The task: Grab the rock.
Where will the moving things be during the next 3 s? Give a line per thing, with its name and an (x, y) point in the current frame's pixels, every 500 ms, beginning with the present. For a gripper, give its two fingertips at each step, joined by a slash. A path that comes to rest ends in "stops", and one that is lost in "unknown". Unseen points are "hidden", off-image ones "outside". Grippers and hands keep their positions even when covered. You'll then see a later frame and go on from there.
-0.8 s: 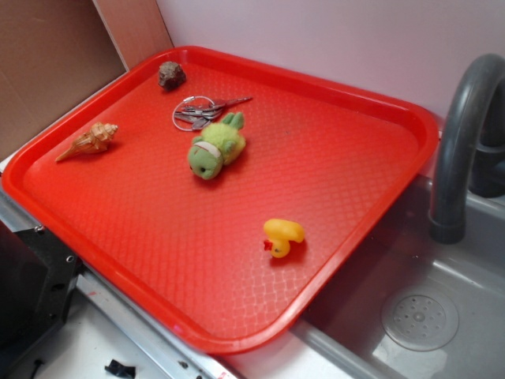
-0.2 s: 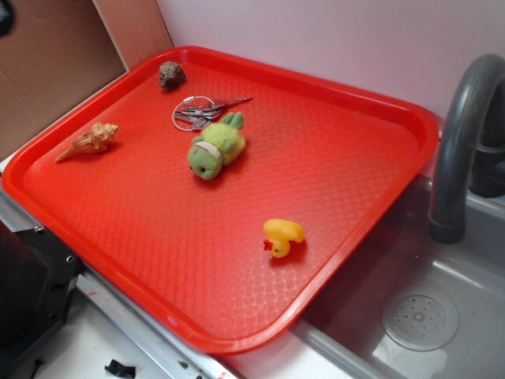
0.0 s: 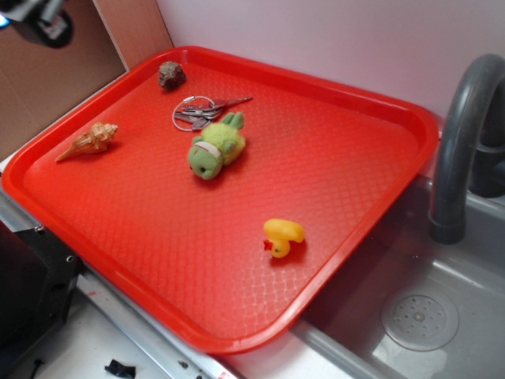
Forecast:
brown rock: (171, 76) (171, 76) (171, 76) (171, 76) (170, 76) (163, 58) (144, 27)
robot's right gripper: (7, 15)/(54, 27) (72, 29)/(128, 31) (123, 36)/(173, 35) (149, 58)/(193, 62) (162, 74)/(198, 77) (160, 69)/(186, 75) (153, 19)/(180, 27)

